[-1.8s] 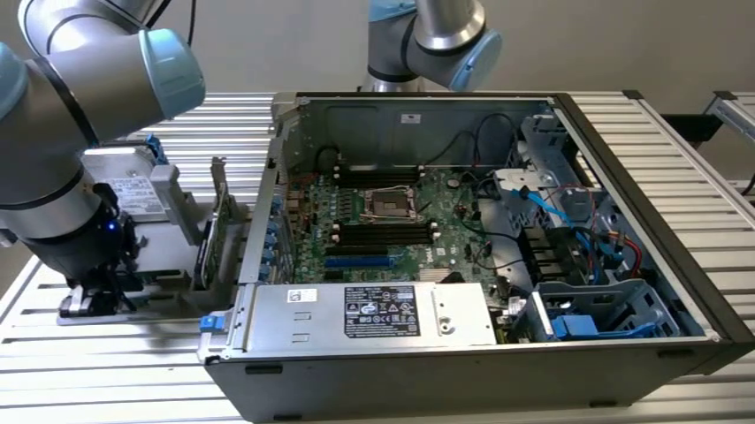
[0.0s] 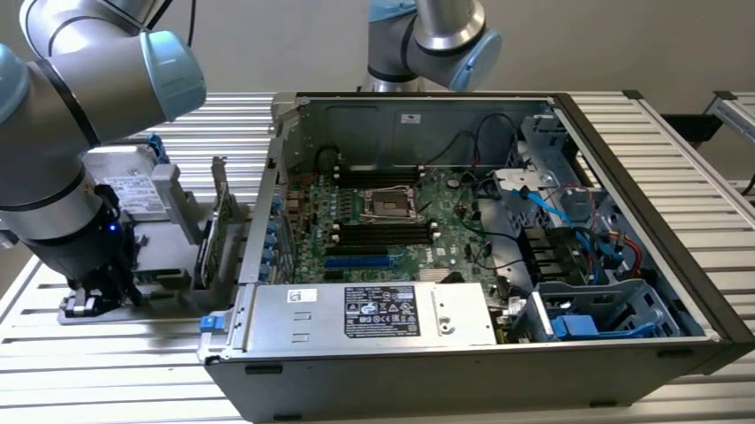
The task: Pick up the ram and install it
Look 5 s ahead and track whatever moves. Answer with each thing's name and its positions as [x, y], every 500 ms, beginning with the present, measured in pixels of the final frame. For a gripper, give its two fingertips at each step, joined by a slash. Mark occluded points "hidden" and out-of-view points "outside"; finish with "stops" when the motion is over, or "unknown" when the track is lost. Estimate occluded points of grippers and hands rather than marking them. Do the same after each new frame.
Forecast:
green RAM stick: [121, 302] [120, 300] [119, 298] [118, 297] [117, 295] [115, 293] [113, 291] [110, 289] [107, 286] [103, 282] [101, 279]
gripper: [130, 300]/[129, 303] [130, 300]/[129, 303] [130, 299]/[128, 302] [127, 297]/[126, 300] [125, 296]/[124, 299] [123, 294]/[122, 297] [121, 292]/[120, 295] [120, 290]/[118, 293] [117, 288]/[116, 291] [113, 283]/[112, 287] [110, 279]/[109, 282]

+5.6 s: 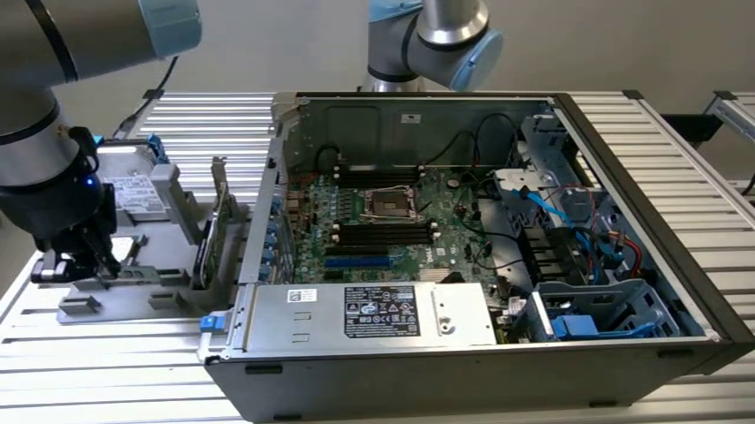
green RAM stick: [98, 274] [97, 269] [98, 261] [99, 252] [100, 241] [102, 233] [104, 224] [108, 217] [114, 212] [123, 208] [132, 202]
gripper: [108, 272]/[107, 275] [107, 266]/[106, 269] [107, 259]/[106, 262] [108, 251]/[107, 255] [108, 241]/[107, 245] [109, 233]/[108, 236] [112, 224]/[110, 227] [117, 216]/[115, 219] [124, 211]/[123, 214] [133, 207]/[132, 210] [143, 202]/[142, 205]

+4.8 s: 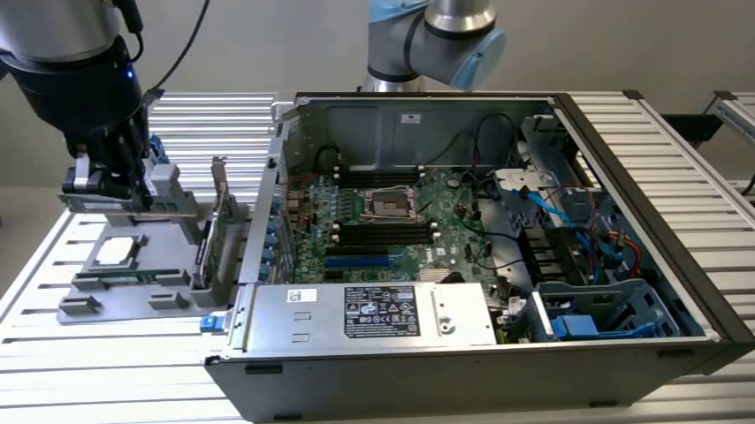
green RAM stick: [129, 205] [138, 197] [147, 189] [156, 181] [165, 173] [178, 168] [194, 166] [210, 164] [228, 161] [245, 159] [262, 156]
gripper: [139, 204]/[137, 207] [149, 199]/[148, 202] [158, 190]/[157, 193] [165, 178]/[164, 181] [176, 170]/[175, 173] [189, 168]/[188, 171] [203, 166]/[203, 169] [222, 165]/[221, 167] [239, 162]/[239, 165] [256, 159]/[256, 162] [274, 156]/[273, 159]

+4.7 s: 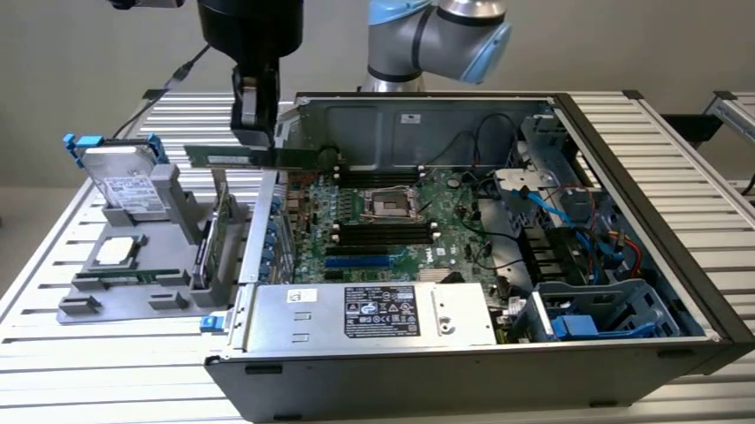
green RAM stick: [251, 158] [269, 154] [287, 151] [305, 149] [325, 148] [346, 147] [365, 143] [379, 138] [388, 134] stops
gripper: [263, 158]/[263, 161] [281, 155]/[280, 158] [298, 152]/[298, 155] [316, 150]/[316, 152] [335, 149]/[335, 151] [355, 148]/[355, 151] [375, 145]/[375, 147] [389, 139]/[390, 142] [397, 133]/[397, 135] stops

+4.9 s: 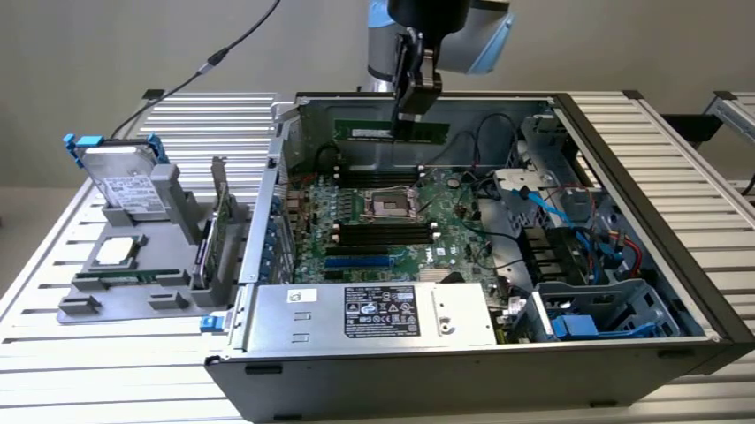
green RAM stick: [392, 132] [393, 135] [394, 138] [395, 141] [395, 145] [394, 148] [393, 151] stops
gripper: [399, 131]/[400, 133] [401, 136]/[401, 137] [403, 138]/[403, 140] [403, 141]/[404, 143] [403, 143]/[404, 145] [402, 147]/[403, 149] [401, 150]/[401, 152] stops

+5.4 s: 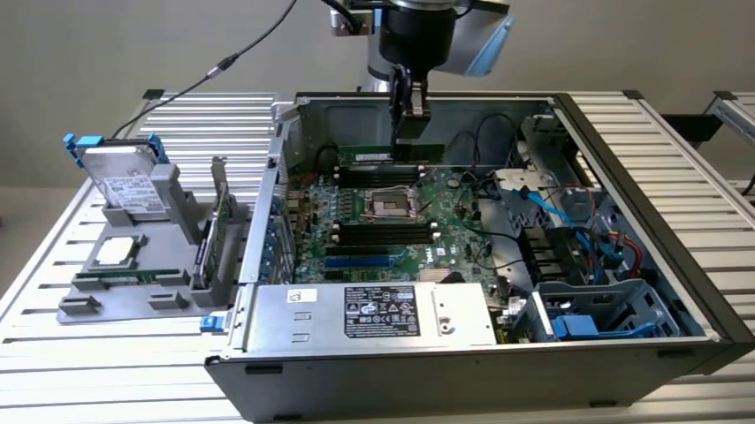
green RAM stick: [390, 154] [390, 160] [389, 165] [388, 173] [388, 180] [387, 186] [387, 192] [386, 199] [385, 205] [385, 211] [385, 217]
gripper: [398, 154]/[399, 156] [397, 159]/[398, 160] [396, 165]/[396, 167] [395, 173]/[395, 175] [394, 179]/[395, 181] [394, 185]/[394, 187] [393, 191]/[393, 193] [392, 198]/[393, 200] [392, 204]/[392, 206] [392, 209]/[392, 211] [391, 214]/[392, 216]

